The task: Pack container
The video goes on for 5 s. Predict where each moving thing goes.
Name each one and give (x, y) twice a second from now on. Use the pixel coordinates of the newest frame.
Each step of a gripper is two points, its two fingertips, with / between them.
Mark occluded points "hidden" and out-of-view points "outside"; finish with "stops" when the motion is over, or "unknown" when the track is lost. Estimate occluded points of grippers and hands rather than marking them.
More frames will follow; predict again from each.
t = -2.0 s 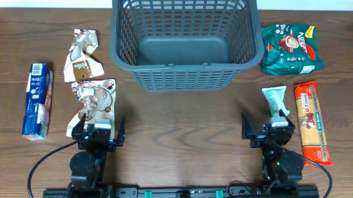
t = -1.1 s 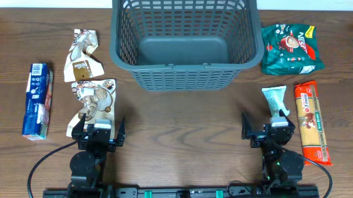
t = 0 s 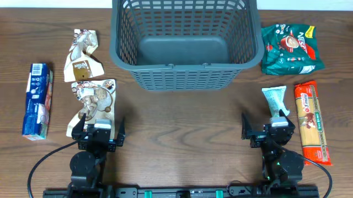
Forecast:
robot's right gripper: (246, 114)/(275, 111) (246, 114)/(275, 111) (246, 114)/(275, 111) (246, 114)/(275, 111) (246, 114)/(275, 111) (258, 107)/(290, 108) (292, 84)/(333, 86) (329, 83)/outside (319, 100)/(350, 112) (300, 108)/(324, 120) (299, 109)/(325, 118)

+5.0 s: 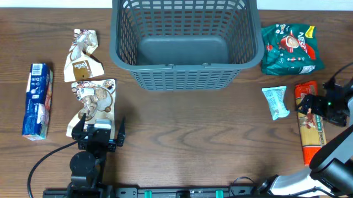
robot's right gripper: (299, 109)/(325, 118) (306, 105)/(336, 109) (301, 111)/(327, 116) (290, 108)/(314, 112) (289, 107)/(312, 111) (295, 111)/(315, 114) (303, 111)/(311, 113) (304, 112)/(310, 113) (305, 112)/(310, 113) (313, 105)/(318, 107) (315, 105)/(319, 106)

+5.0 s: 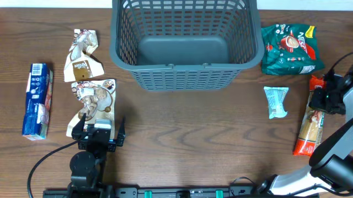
orange spaghetti packet: (313, 116) (311, 126) (308, 128) (306, 129) (308, 130) (310, 128) (320, 99) (321, 54) (288, 20) (253, 16) (231, 23)
robot's right gripper: (315, 105)/(319, 106) (313, 116)/(315, 117) (301, 112)/(326, 121) (292, 122)/(315, 136) (304, 129)/(308, 131) (308, 126)/(309, 127) (327, 97)/(328, 97) (317, 46)/(319, 46) (290, 9)/(292, 9) (227, 7)/(228, 6) (215, 13)/(216, 11)

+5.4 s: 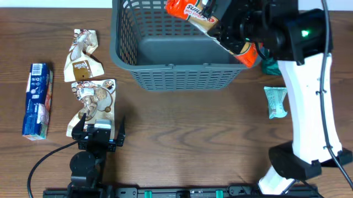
orange spaghetti packet: (212, 29) (205, 30) (199, 37) (195, 49) (194, 52) (192, 56) (190, 63) (188, 71) (186, 79) stops
robot's right gripper: (212, 27)/(213, 26) (204, 24)/(205, 23) (194, 43)/(194, 42) (191, 56)/(191, 56) (190, 58)/(191, 57) (189, 65)/(190, 64) (186, 74)/(190, 51) (185, 32)/(203, 9) (264, 17)/(302, 12) (311, 26)/(349, 32) (288, 47)/(317, 46)

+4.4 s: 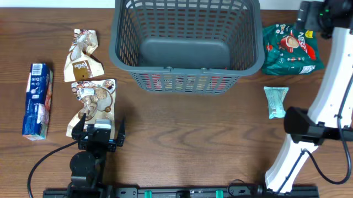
green Nescafe bag: (291, 50) (291, 50) (291, 50) (291, 50) (291, 50) (291, 50) (291, 50) (290, 50) (290, 51) (290, 54) (290, 60)
robot's right gripper: (306, 21)/(344, 26) (293, 43)/(323, 44) (285, 48)/(313, 46) (285, 46)/(313, 46) (283, 43)/(310, 43) (270, 49)/(294, 45) (284, 48)/(309, 48) (276, 50)/(300, 51) (272, 54)/(296, 55) (273, 63)/(296, 64) (271, 69)/(295, 71)

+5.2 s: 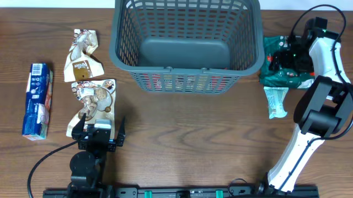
green Nescafe bag: (290, 63) (289, 70) (288, 75) (288, 76) (288, 76) (288, 76) (288, 76) (288, 75) (289, 74) (290, 73) (295, 66)
small light teal packet: (276, 102) (275, 108) (274, 113) stops
robot's right gripper: (271, 72)/(294, 74) (270, 83)/(294, 86) (269, 78)/(293, 82) (279, 63)/(305, 67) (278, 65)/(303, 67) (272, 70)/(296, 72) (270, 75)/(294, 78) (275, 76)/(286, 77) (280, 75)/(282, 75) (281, 75)/(283, 75) (289, 65)/(291, 65)

